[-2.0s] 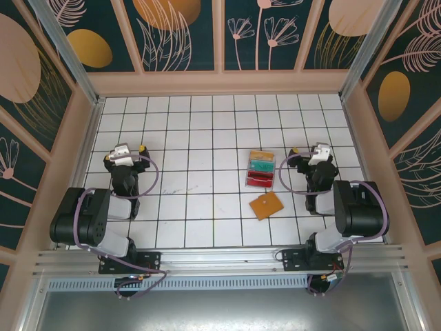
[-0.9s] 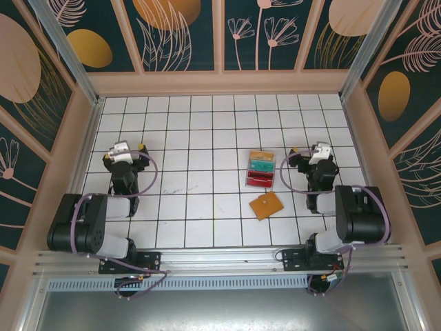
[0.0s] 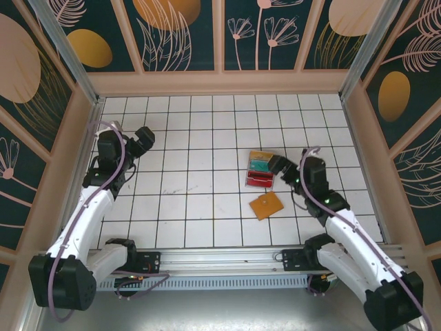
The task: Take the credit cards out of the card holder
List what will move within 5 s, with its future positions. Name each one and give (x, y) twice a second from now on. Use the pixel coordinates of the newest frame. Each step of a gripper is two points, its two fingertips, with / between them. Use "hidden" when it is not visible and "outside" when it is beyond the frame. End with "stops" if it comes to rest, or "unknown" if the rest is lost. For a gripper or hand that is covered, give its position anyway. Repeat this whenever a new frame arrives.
orange card holder: (266, 205) (266, 205) (260, 205) (243, 205) (225, 205) (225, 205) (225, 205) (225, 204) (224, 202) stops
left gripper: (145, 128)/(153, 139) (152, 134)/(158, 144) (153, 136)/(160, 146) (171, 150)/(175, 161) (188, 165)/(191, 177) (220, 197)/(216, 209) (229, 203)/(224, 213) (231, 205)/(226, 215) (232, 205)/(226, 214) (228, 197)/(223, 206) (227, 198)/(220, 206)
right gripper: (269, 168)/(274, 157) (261, 198)/(266, 189) (252, 200)/(257, 191) (237, 197)/(242, 187) (223, 193)/(226, 182) (238, 197)/(241, 186) (240, 199)/(245, 188) (243, 200)/(247, 189) (243, 200)/(247, 189) (243, 201)/(246, 191) (244, 212)/(246, 203)

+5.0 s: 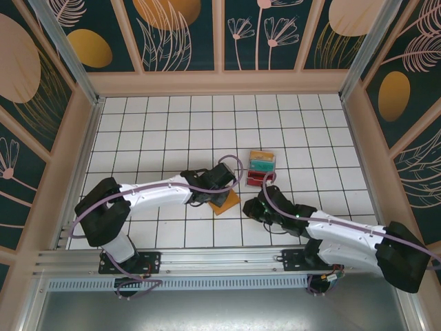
orange card holder: (223, 200) (223, 200) (218, 198) (218, 198) (218, 198) (217, 197) (215, 196) (212, 194) (212, 192) (205, 184) (203, 184)
left gripper: (227, 198)/(220, 206) (227, 197)/(222, 204) (224, 195)/(219, 203) (224, 197)/(220, 205) (225, 197)/(220, 205) (223, 196)/(219, 204) (220, 192)/(216, 200) (216, 188)/(212, 197) (203, 179)/(202, 188) (203, 170)/(202, 179) (196, 177)/(194, 186)
right gripper: (244, 212)/(246, 203) (241, 208)/(243, 201) (232, 197)/(234, 189) (231, 196)/(233, 189) (231, 196)/(233, 189) (229, 194)/(231, 188) (223, 190)/(225, 184) (219, 188)/(220, 182) (215, 184)/(216, 177) (207, 177)/(208, 170) (208, 178)/(210, 170)

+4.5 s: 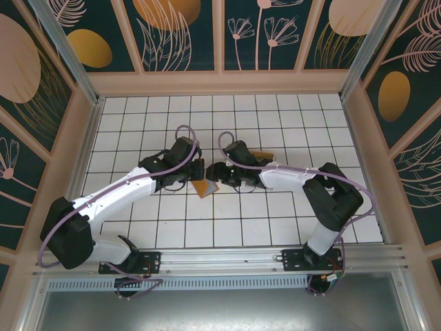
left gripper: (203, 170)/(202, 179) (196, 177)/(194, 186) (188, 184)/(185, 194) (186, 188)/(183, 197) (187, 189)/(186, 198) (189, 189)/(188, 197) (191, 188)/(189, 196) (193, 181)/(192, 190) stops
right gripper: (207, 177)/(208, 170) (208, 178)/(210, 170) (210, 178)/(211, 171) (213, 177)/(215, 169) (218, 175)/(220, 168) (221, 179)/(223, 171) (223, 183)/(225, 174) (220, 183)/(222, 174) (219, 184)/(220, 176) (221, 188)/(222, 180) (221, 184)/(223, 175)

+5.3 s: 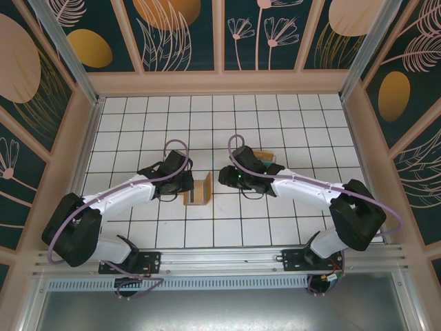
left gripper: (193, 179)/(192, 190) (189, 180)/(188, 190) (189, 181)/(189, 190) (188, 185)/(187, 194) (186, 189)/(185, 197) stops
right gripper: (219, 181)/(221, 171) (199, 179)/(201, 170) (204, 185)/(206, 177) (207, 184)/(209, 176) (210, 183)/(211, 175) (207, 180)/(209, 173) (199, 179)/(200, 171) (198, 184)/(199, 177) (199, 190)/(200, 183) stops

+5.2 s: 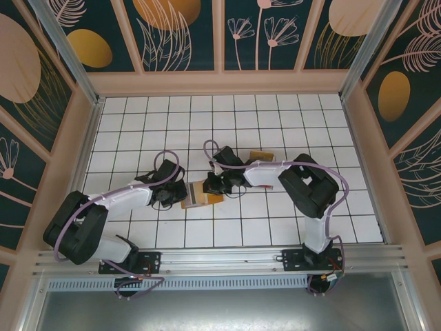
gold credit card with black stripe: (198, 193) (204, 192) (203, 192) (201, 192) (205, 192) (211, 185) (216, 171) (234, 152) hidden hidden hidden
left gripper: (186, 190)/(185, 198) (186, 190)/(185, 198) (186, 190)/(185, 198) (186, 190)/(185, 198) (186, 190)/(185, 198) (186, 188)/(186, 197) (187, 184)/(188, 193) (192, 156)/(195, 168) (190, 146)/(193, 158) (186, 146)/(189, 158) (185, 147)/(188, 160)
right gripper: (203, 190)/(204, 185) (210, 189)/(211, 184) (209, 188)/(209, 183) (207, 188)/(208, 183) (211, 188)/(212, 184) (216, 182)/(217, 178) (219, 168)/(219, 164) (235, 153)/(236, 149) (250, 157)/(251, 154) (259, 160)/(260, 157) (260, 159)/(261, 157)

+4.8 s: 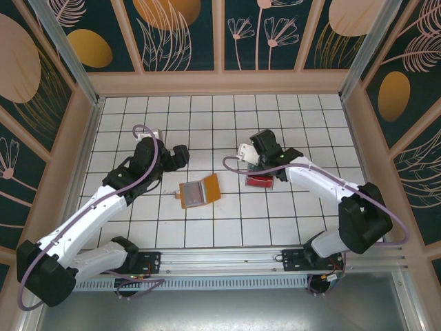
left gripper: (185, 147)/(188, 159) (185, 148)/(187, 160) (186, 149)/(188, 160) (189, 157)/(191, 169) (189, 173)/(192, 183) (189, 182)/(191, 191) (190, 184)/(192, 194) (192, 183)/(193, 193) (192, 185)/(193, 195) (195, 184)/(197, 195) (200, 181)/(203, 192)
right gripper: (260, 159)/(261, 157) (260, 159)/(262, 157) (250, 156)/(252, 151) (233, 163)/(233, 155) (216, 182)/(214, 172) (211, 194)/(211, 184) (213, 197)/(213, 187) stops

